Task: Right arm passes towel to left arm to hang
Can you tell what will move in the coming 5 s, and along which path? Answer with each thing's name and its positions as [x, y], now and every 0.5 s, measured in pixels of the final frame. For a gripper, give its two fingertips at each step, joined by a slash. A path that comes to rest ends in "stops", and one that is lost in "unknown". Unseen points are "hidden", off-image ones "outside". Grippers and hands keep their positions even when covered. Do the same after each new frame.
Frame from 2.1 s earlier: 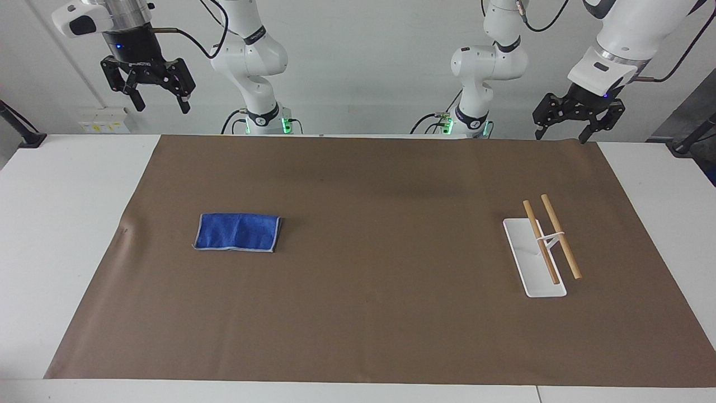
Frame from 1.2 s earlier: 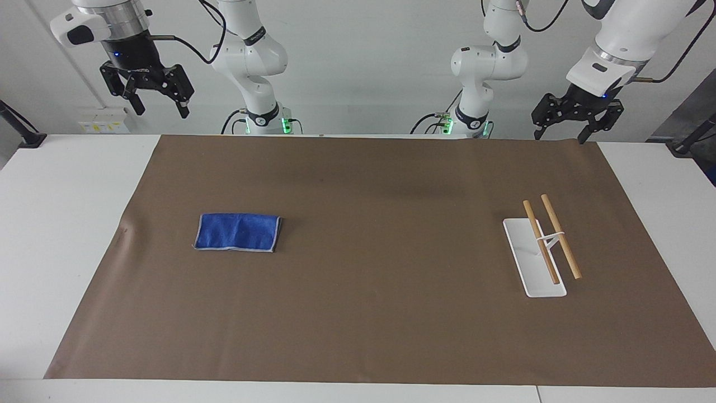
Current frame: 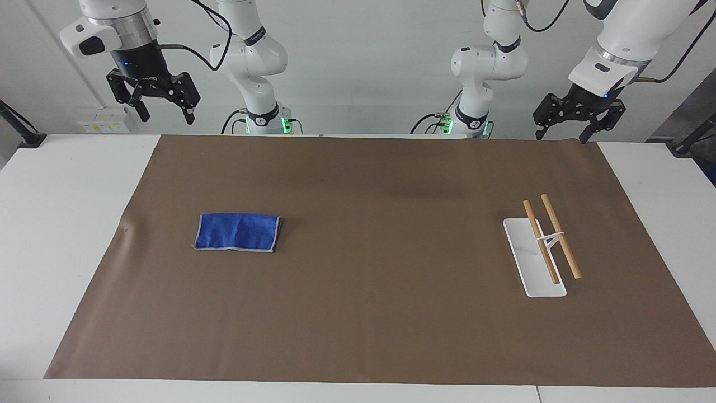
robot's right gripper: [148, 119]/[189, 122] [146, 122]/[187, 125] [151, 126]/[191, 129] [151, 136]/[191, 138] [151, 140]/[191, 144] [152, 143]/[192, 147] [171, 179]/[208, 182] [197, 213]/[230, 214] [218, 223]/[249, 223] [223, 226]/[253, 226] [231, 228]/[248, 228]

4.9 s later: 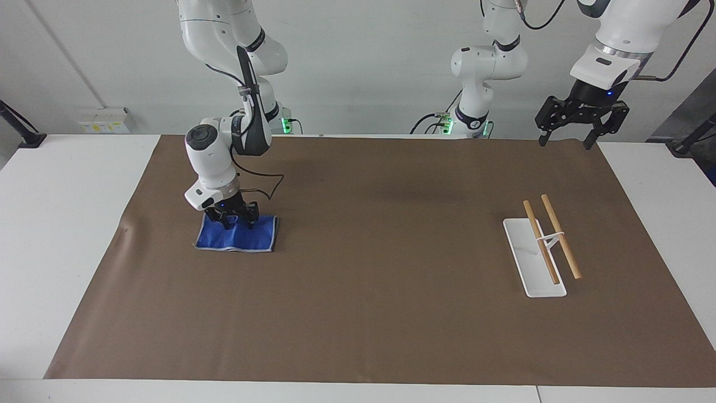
blue towel: [236, 233] [237, 234] [249, 239] [269, 239] [301, 232] [338, 221] [364, 209] [378, 203] stops
robot's left gripper: [544, 144]/[586, 146] [542, 144]/[583, 147] [536, 144]/[578, 147] [537, 140]/[580, 143] [523, 139]/[562, 148] [491, 157]/[523, 167] [451, 163]/[476, 171] [419, 175]/[437, 178] [400, 188]/[411, 185] [393, 200]/[396, 198] [394, 199]/[395, 199]
robot's right gripper: [228, 228]/[251, 227] [240, 229]/[242, 229] [243, 227]/[244, 227] [266, 226]/[267, 226] [298, 220]/[300, 219] [335, 209]/[336, 208] [358, 197]/[359, 196] [376, 189]/[377, 189] stops

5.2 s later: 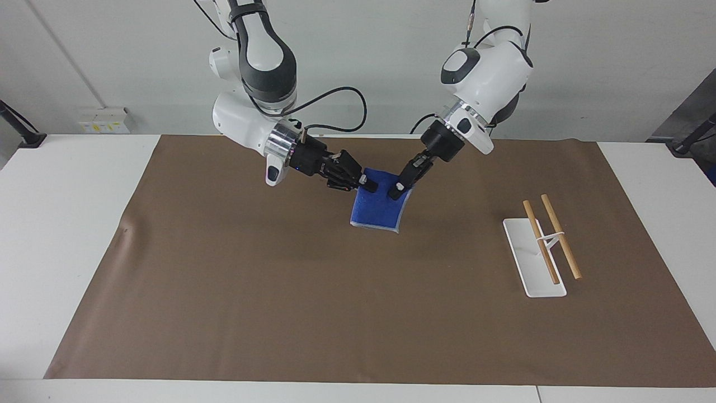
blue towel: [380, 200] [383, 207] [389, 208] [401, 217] [418, 228] [450, 237] [471, 237] [480, 239] [499, 241] [542, 246] [557, 246]
robot's left gripper: [393, 197]/[393, 197] [390, 195]/[390, 195] [391, 196]/[391, 196] [400, 205]/[400, 205] [422, 215]/[422, 215] [458, 221]/[458, 222] [480, 222]/[480, 222] [494, 229]/[494, 229] [517, 233]/[517, 233] [557, 239]/[556, 239] [586, 240]/[585, 240]
robot's right gripper: [374, 191]/[375, 189] [348, 204]/[364, 189] [314, 217]/[341, 202] [269, 223]/[303, 213] [238, 194]/[276, 191] [197, 159]/[236, 159] [162, 138]/[200, 140] [155, 135]/[195, 139] [162, 137]/[202, 140] stops

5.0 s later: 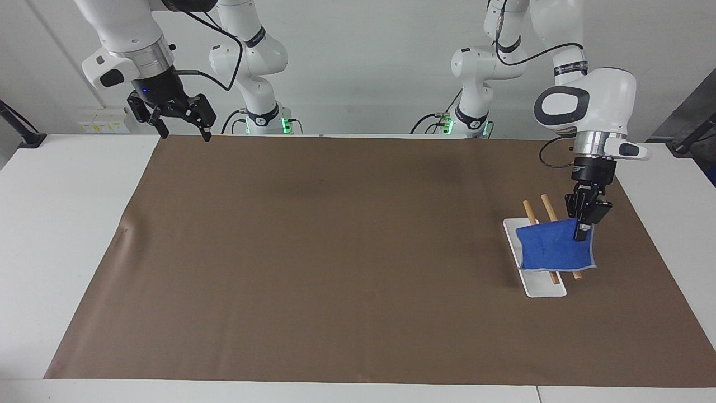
blue towel: [556, 246] [567, 245] [571, 244] [564, 247] [555, 253] [549, 255] stops
robot's left gripper: [582, 240]/[581, 240] [604, 238]/[604, 238] [617, 236]/[617, 236] [615, 238]/[602, 234] [644, 232]/[619, 227] [656, 227]/[616, 220] [601, 233]/[577, 223] [576, 218]/[582, 205] [560, 190]/[591, 184] [549, 172]/[588, 170] [538, 147]/[579, 152]

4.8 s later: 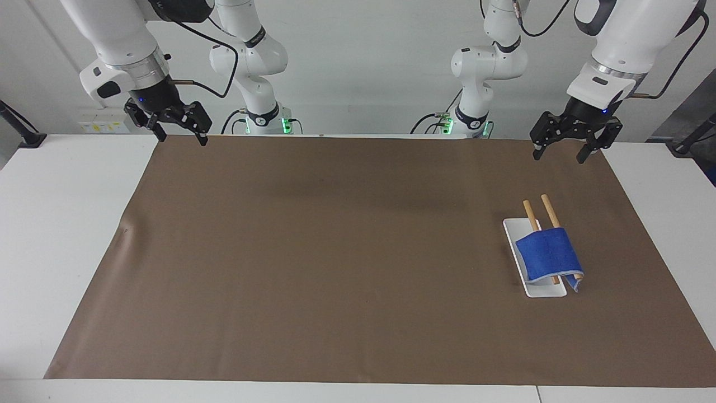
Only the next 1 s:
robot's left gripper: [538, 158]/[579, 160] [538, 140]/[580, 145] [540, 138]/[581, 143]

